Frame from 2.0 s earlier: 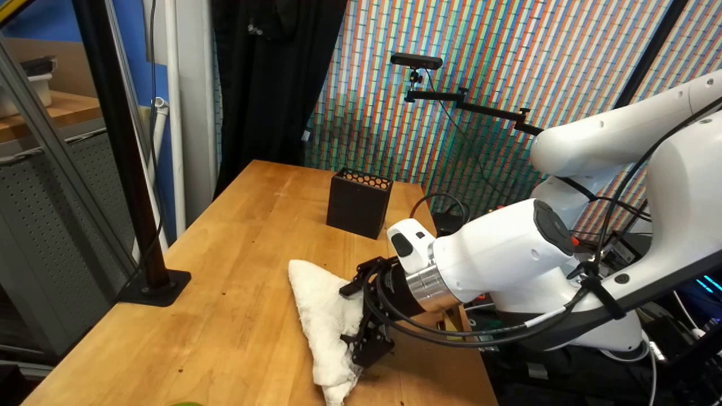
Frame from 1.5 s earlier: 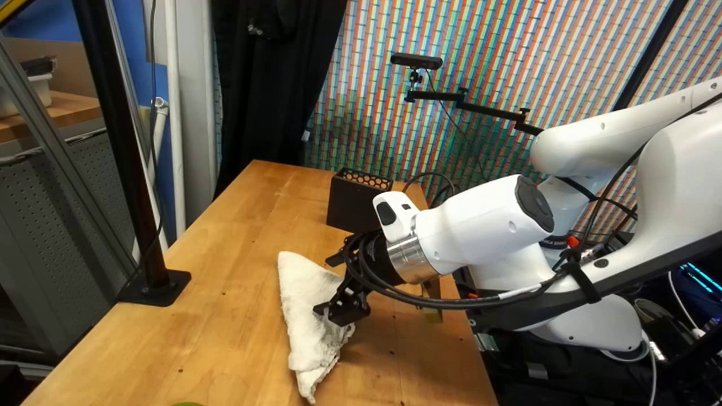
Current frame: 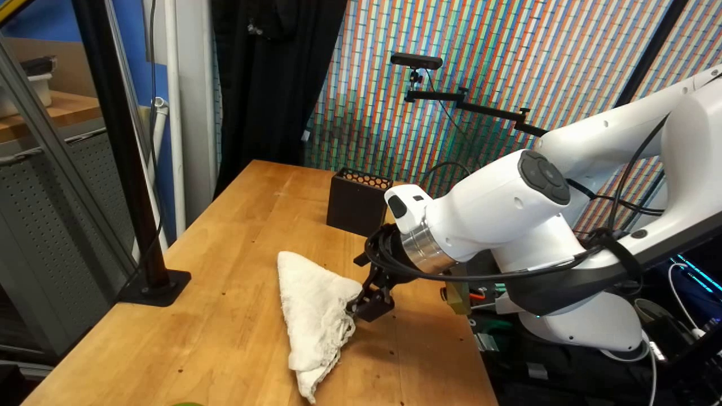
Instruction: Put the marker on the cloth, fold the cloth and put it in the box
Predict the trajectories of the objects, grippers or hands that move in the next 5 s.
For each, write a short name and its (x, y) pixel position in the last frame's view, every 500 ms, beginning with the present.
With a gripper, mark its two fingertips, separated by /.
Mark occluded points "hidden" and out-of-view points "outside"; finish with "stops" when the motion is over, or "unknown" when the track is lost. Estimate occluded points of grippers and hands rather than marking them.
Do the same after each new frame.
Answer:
white cloth: (314, 315) (314, 317) (315, 319) (314, 318) (314, 312) (310, 305) (301, 304) (290, 290) (280, 245) (272, 197) (279, 134)
gripper: (357, 264)/(349, 307) (351, 274)/(342, 316) (348, 286)/(342, 330) (346, 290)/(341, 333) (342, 296)/(339, 319) (340, 304)/(340, 307) (338, 304)/(337, 308) (304, 255)/(302, 259) (290, 214)/(288, 217) (284, 165)/(282, 167) (292, 109)/(290, 111)

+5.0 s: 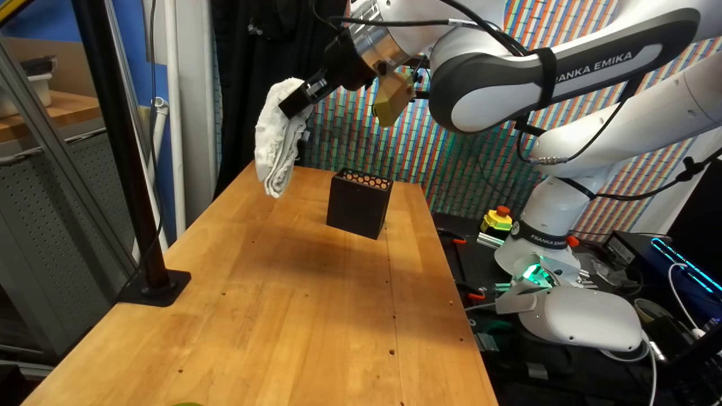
white cloth: (279, 134) (302, 125) (329, 105) (347, 105) (349, 132) (350, 140) (355, 150) (356, 155) (352, 150) (354, 152) (359, 157)
gripper: (292, 109)/(290, 111) (315, 102)/(313, 103) (344, 70)/(342, 72) (354, 80)/(354, 83) (351, 114)/(351, 117) (351, 118)/(351, 120) (358, 133)/(359, 136) (357, 139)/(358, 141) (355, 132)/(356, 134) (359, 135)/(360, 138) (365, 137)/(366, 139)

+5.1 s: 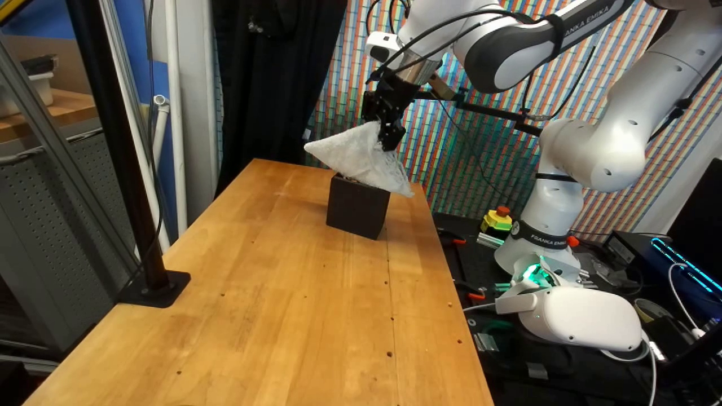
white cloth: (360, 158) (362, 164) (360, 169) (358, 174) stops
gripper: (366, 140)/(368, 143) (374, 160)/(376, 163) (374, 175)/(376, 177) (370, 178)/(375, 183) (361, 164)/(376, 186) (355, 147)/(367, 173) (357, 147)/(360, 156) (363, 161)/(364, 162) (366, 172)/(367, 174) (359, 162)/(360, 164) (357, 166)/(359, 168)

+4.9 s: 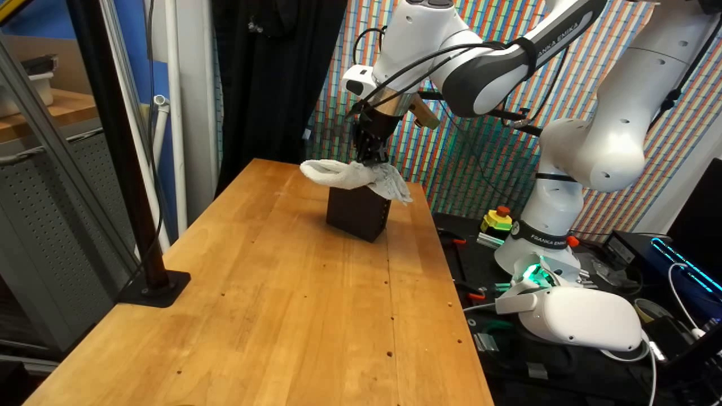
white cloth: (359, 178) (362, 176) (365, 176) (368, 177) (369, 189) (369, 192) (367, 196) (363, 202) (351, 208) (346, 209) (338, 207)
black box: (359, 205) (362, 202) (362, 202) (362, 203) (359, 205) (360, 206) (359, 212) (355, 218) (341, 225) (333, 227) (329, 225)
gripper: (357, 167)/(358, 169) (361, 167)/(362, 169) (361, 170)/(363, 172) (361, 183)/(362, 185) (357, 199)/(359, 201) (357, 200)/(359, 202) (359, 201)/(360, 202) (353, 213)/(354, 214) (339, 218)/(339, 219) (332, 216)/(332, 217) (330, 202)/(329, 203)

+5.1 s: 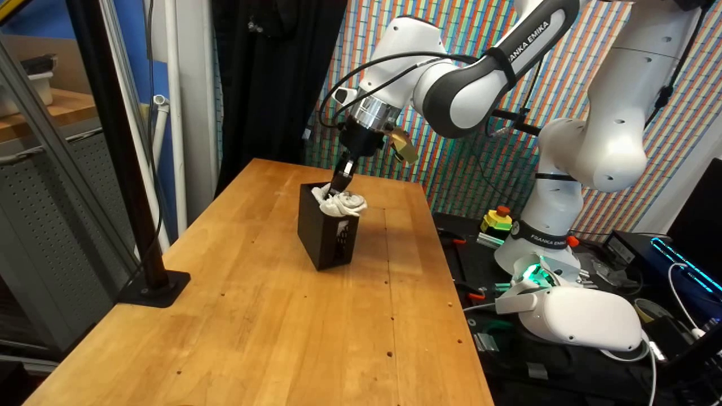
gripper: (329, 199)/(329, 200) (328, 183)/(328, 184) (329, 153)/(329, 155) (369, 195)/(370, 197) (402, 233)/(404, 235) (380, 230)/(382, 233) (350, 211)/(351, 214) (338, 197)/(338, 200) (337, 197)/(338, 200) (333, 186)/(333, 189) (330, 178)/(331, 181)

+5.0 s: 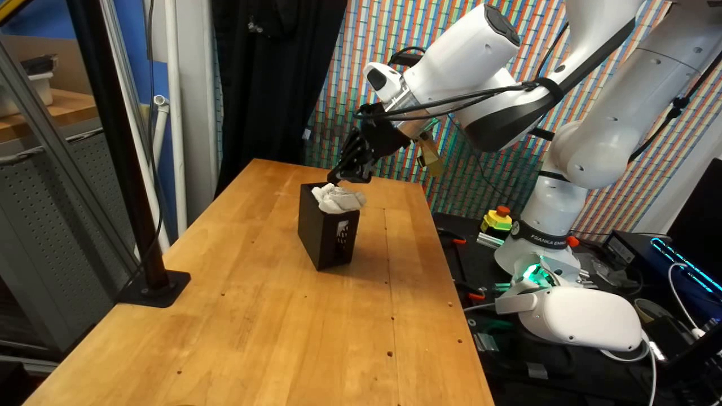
gripper: (330, 178)/(331, 181) (326, 172)/(326, 176) (331, 153)/(331, 175) (354, 160)/(359, 194) (359, 176)/(366, 208) (356, 194)/(358, 204) (351, 193)/(352, 197) (333, 162)/(333, 165) (333, 170)/(333, 174) (332, 169)/(332, 174) (337, 158)/(340, 186)

